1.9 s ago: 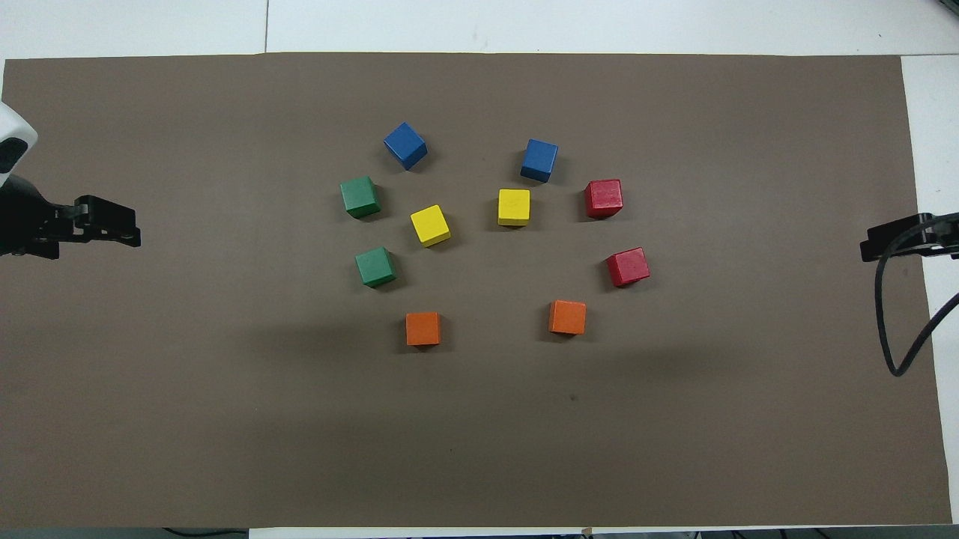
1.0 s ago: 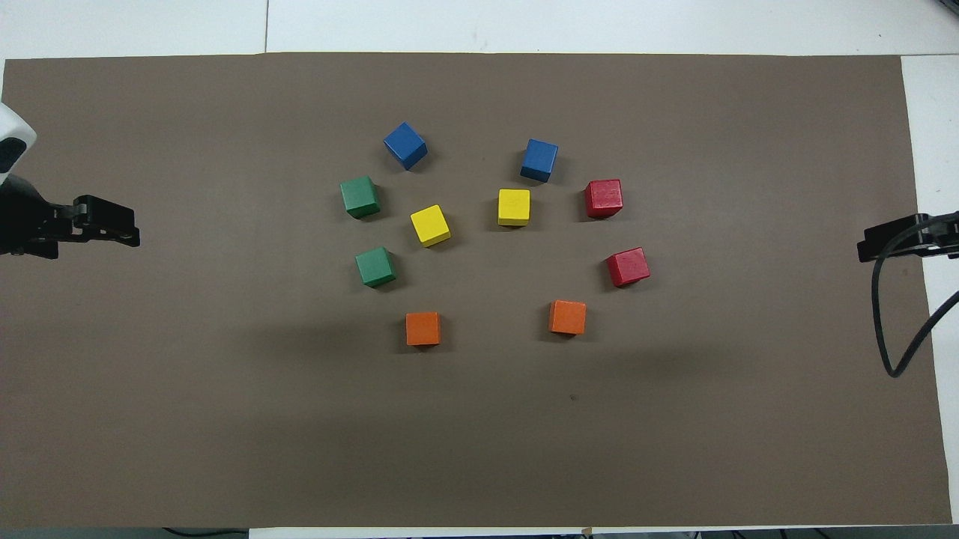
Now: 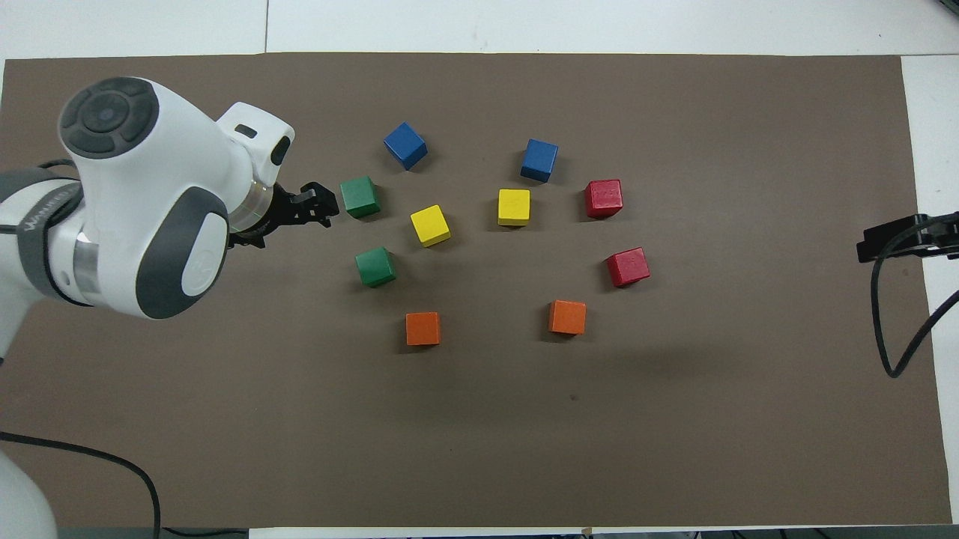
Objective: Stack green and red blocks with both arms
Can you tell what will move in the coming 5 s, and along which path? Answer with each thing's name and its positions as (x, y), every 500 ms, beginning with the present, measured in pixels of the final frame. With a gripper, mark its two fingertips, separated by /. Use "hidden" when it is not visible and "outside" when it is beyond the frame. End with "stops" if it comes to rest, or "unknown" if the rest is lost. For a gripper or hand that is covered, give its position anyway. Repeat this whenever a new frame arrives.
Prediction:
green block: (376, 268) (376, 268) (376, 268) (376, 268) (376, 268) (376, 268) (378, 268) (331, 258) (238, 251) (172, 247) (164, 243)
robot's left gripper: (321, 217)/(261, 237) (356, 226)/(302, 249) (386, 236)/(336, 260) (393, 241)/(344, 264) (394, 254)/(344, 272) (395, 255)/(345, 273) (398, 257)/(349, 276) (385, 261)/(357, 272) (233, 244)/(200, 252) (167, 251)/(134, 256) (180, 243)/(149, 247)
robot's right gripper: (949, 249)/(866, 252) (935, 251)/(854, 254) (820, 232)/(748, 237) (738, 221)/(676, 230) (691, 218)/(633, 229) (673, 237)/(618, 248) (676, 254)/(622, 265) (674, 256)/(619, 267) (667, 255)/(614, 266) (657, 255)/(606, 267) (655, 257)/(604, 269)

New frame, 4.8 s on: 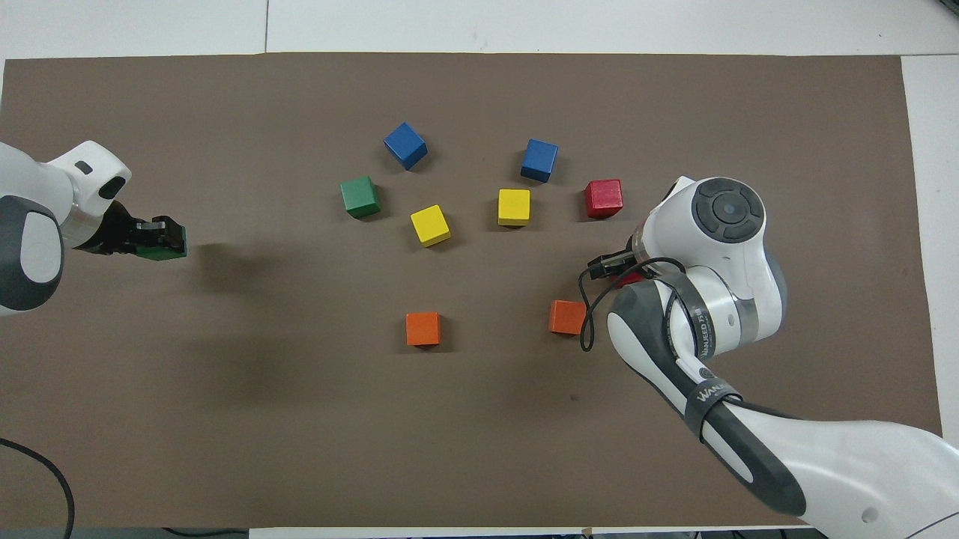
green block: (160, 243) (170, 245) (179, 246) (184, 248) stops
red block: (628, 268) (628, 268) (629, 268) (687, 232) (768, 215) (778, 222) (763, 230) (757, 236) (753, 241) stops
robot's left gripper: (176, 244)/(144, 248) (189, 243)/(158, 247) (194, 246)/(164, 250) (196, 247)/(166, 251) (198, 250)/(168, 253) (198, 250)/(168, 253) (197, 250)/(167, 254) (196, 250)/(166, 255) (205, 248)/(154, 256) (204, 214)/(150, 225) (276, 180)/(223, 201)
robot's right gripper: (655, 257)/(604, 268) (654, 258)/(604, 269) (641, 260)/(611, 267) (672, 230)/(641, 233) (806, 211)/(773, 209) (788, 221)/(756, 221) (779, 223)/(748, 225) (774, 226)/(743, 229) (767, 233)/(738, 237) stops

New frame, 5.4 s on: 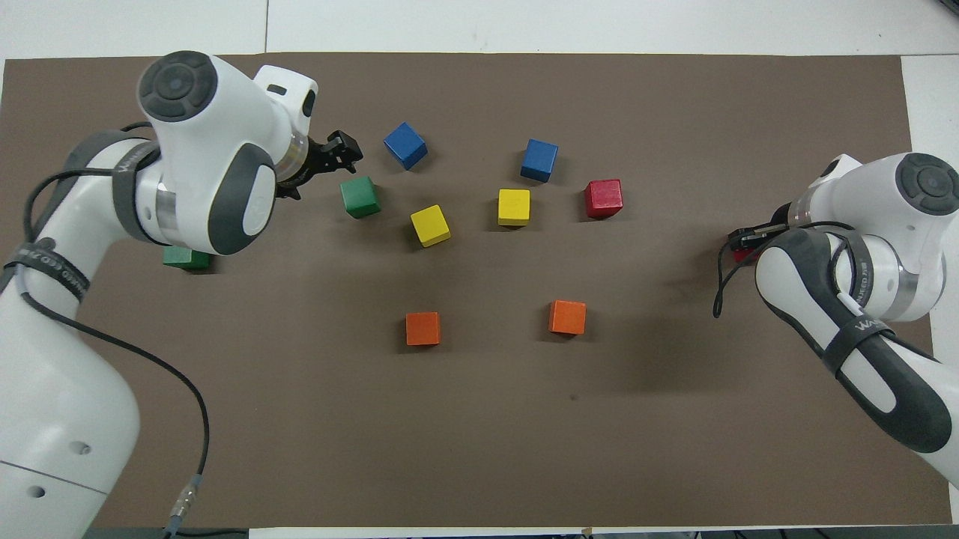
green block: (360, 196) (360, 196) (360, 196) (360, 196) (354, 197) (344, 198) (235, 201) (162, 229) (154, 240) (151, 240) (160, 243)
red block: (604, 198) (604, 198) (604, 198) (604, 198) (604, 198) (604, 198) hidden (604, 198) (604, 198) (610, 194) (655, 174)
robot's left gripper: (346, 165)/(296, 190) (367, 168)/(318, 192) (369, 167)/(320, 189) (383, 182)/(335, 202) (384, 187)/(337, 206) (362, 196)/(335, 208) (250, 197)/(216, 207) (185, 230)/(150, 233) (170, 244)/(137, 245) (175, 244)/(143, 245) (179, 245)/(147, 247)
robot's right gripper: (766, 238)/(736, 242) (777, 237)/(733, 243) (792, 212)/(739, 219) (735, 180)/(676, 186) (680, 171)/(617, 178) (659, 167)/(601, 174) (636, 165)/(581, 174) (638, 180)/(587, 186) (632, 194)/(582, 200) (619, 198)/(590, 201) (687, 168)/(653, 169)

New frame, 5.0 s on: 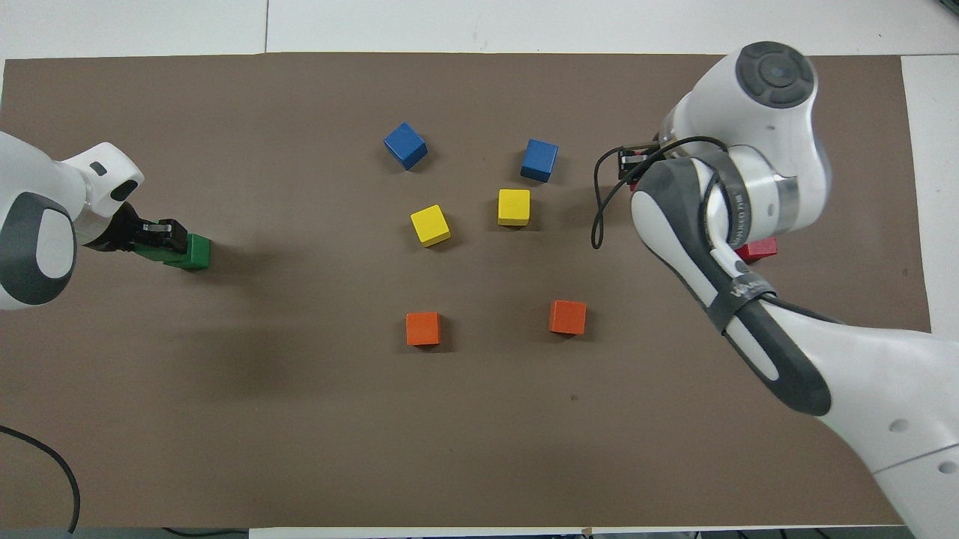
red block: (644, 172) (765, 192) (776, 225) (773, 231) stops
robot's left gripper: (179, 245)/(147, 247) (180, 246)/(148, 248) (180, 245)/(148, 247) (182, 246)/(151, 248) (183, 246)/(152, 248) (185, 245)/(152, 247) (188, 239)/(133, 242) (135, 234)/(69, 237) (87, 269)/(10, 274) (85, 261)/(7, 268) (88, 252)/(11, 261)
robot's right gripper: (672, 171)/(640, 173) (786, 191)/(750, 194) (791, 225)/(758, 231) (789, 229)/(757, 236) (788, 235)/(756, 239) (786, 237)/(754, 241) (789, 231)/(756, 234) (789, 233)/(757, 236) (785, 236)/(753, 239) stops

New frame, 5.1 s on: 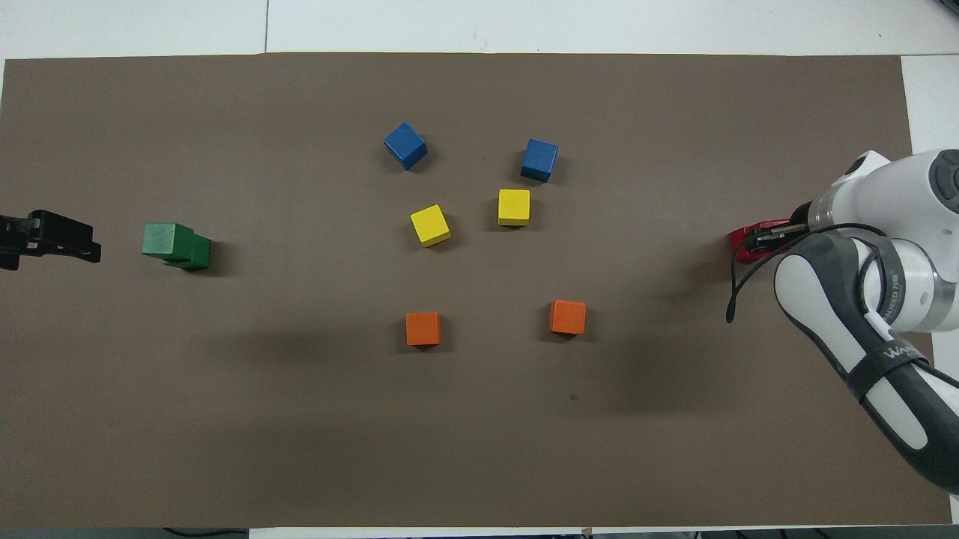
robot's left gripper: (88, 253)/(11, 261) (96, 252)/(19, 260) (98, 246)/(21, 254) (131, 238)/(53, 240) stops
robot's right gripper: (783, 239)/(752, 243) (786, 239)/(750, 243) (797, 236)/(745, 241) (823, 199)/(759, 203) (875, 224)/(800, 229) (880, 228)/(803, 235) (897, 233)/(818, 239) (925, 227)/(842, 232) (945, 231)/(861, 233) (943, 236)/(859, 239) (942, 253)/(858, 255)

